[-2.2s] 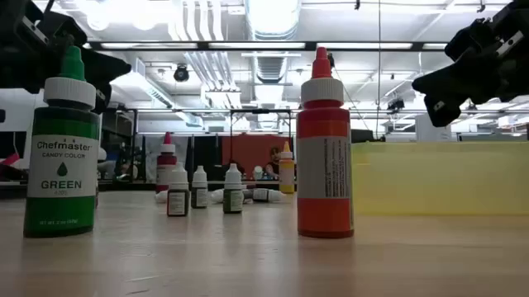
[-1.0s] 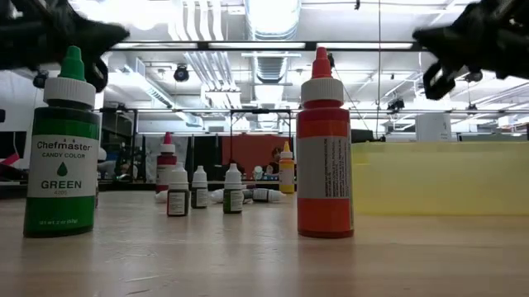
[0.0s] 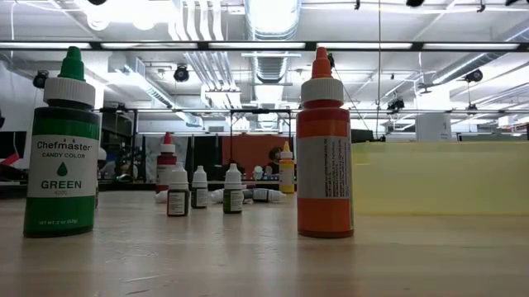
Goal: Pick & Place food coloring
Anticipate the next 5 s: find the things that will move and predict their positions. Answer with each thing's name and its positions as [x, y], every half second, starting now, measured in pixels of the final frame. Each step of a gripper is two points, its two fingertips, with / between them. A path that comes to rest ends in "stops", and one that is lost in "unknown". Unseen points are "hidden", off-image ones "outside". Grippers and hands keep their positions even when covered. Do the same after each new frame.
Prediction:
robot's right gripper: outside outside outside outside outside outside outside outside outside [348, 3]/[359, 18] [345, 46]/[357, 56]

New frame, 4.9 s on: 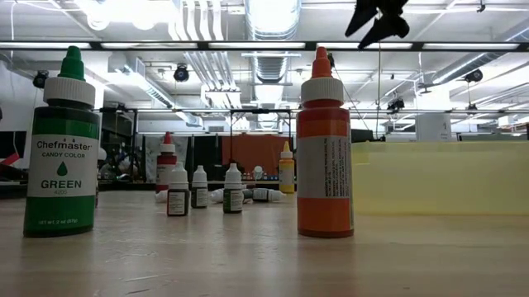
yellow food coloring bottle: hidden hidden hidden hidden hidden hidden hidden hidden hidden [374, 100] [376, 74]
robot's right gripper: [347, 38]/[358, 49] [344, 80]/[357, 87] [354, 115]/[368, 119] [359, 134]/[372, 136] [361, 146]/[372, 147] [362, 155]/[373, 155] [365, 155]/[371, 155] [368, 153]/[372, 153] [371, 126]/[374, 127] [375, 83]/[378, 85] [378, 56]/[379, 60]

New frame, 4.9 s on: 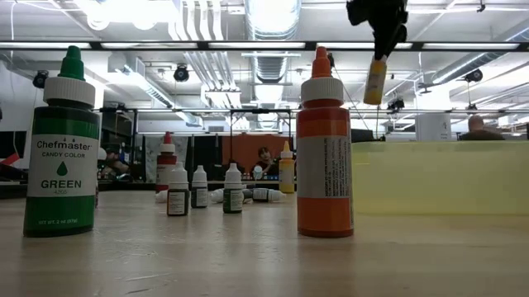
yellow food coloring bottle: [376, 77] [374, 65] [381, 62] [396, 72] [405, 97] [409, 131] [412, 154] [411, 165] hidden hidden hidden
robot's right gripper: [379, 60]/[380, 63] [378, 46]/[378, 50] [383, 37]/[382, 43] [398, 53]/[397, 59] [406, 79]/[406, 83] [409, 110]/[409, 113] [411, 134]/[412, 135] [411, 144]/[412, 144] stops

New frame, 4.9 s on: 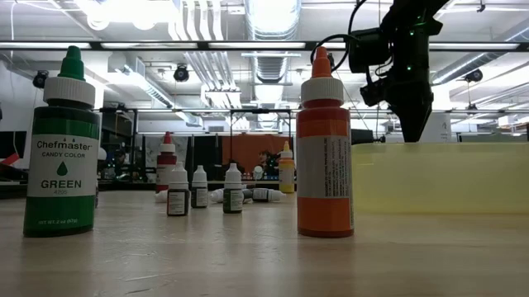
robot's right gripper: [410, 148]/[412, 148] [409, 146]/[412, 147] [391, 125]/[395, 128] [371, 96]/[374, 102] [368, 74]/[367, 83] [354, 42]/[350, 58] [346, 27]/[341, 46] [336, 17]/[331, 37] [335, 1]/[329, 26] outside/[326, 17] outside/[312, 17]

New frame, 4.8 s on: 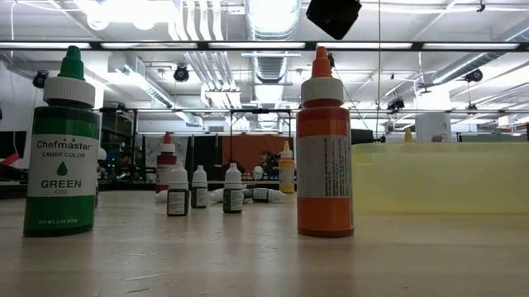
robot's right gripper: outside/[314, 16] outside/[312, 16] outside/[308, 21] outside/[305, 18] outside/[305, 7] outside outside outside outside/[302, 40] [342, 31]/[310, 75] [368, 17]/[322, 66]

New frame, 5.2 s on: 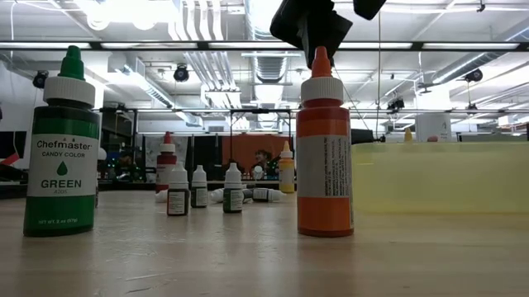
robot's right gripper: [362, 22]/[320, 68] [357, 25]/[313, 68] [343, 47]/[302, 83] [330, 67]/[293, 97] [329, 68]/[294, 98] [329, 67]/[295, 98] [331, 68]/[298, 99] [342, 73]/[309, 103] [343, 80]/[311, 108] [346, 95]/[318, 117] [337, 102]/[322, 113]

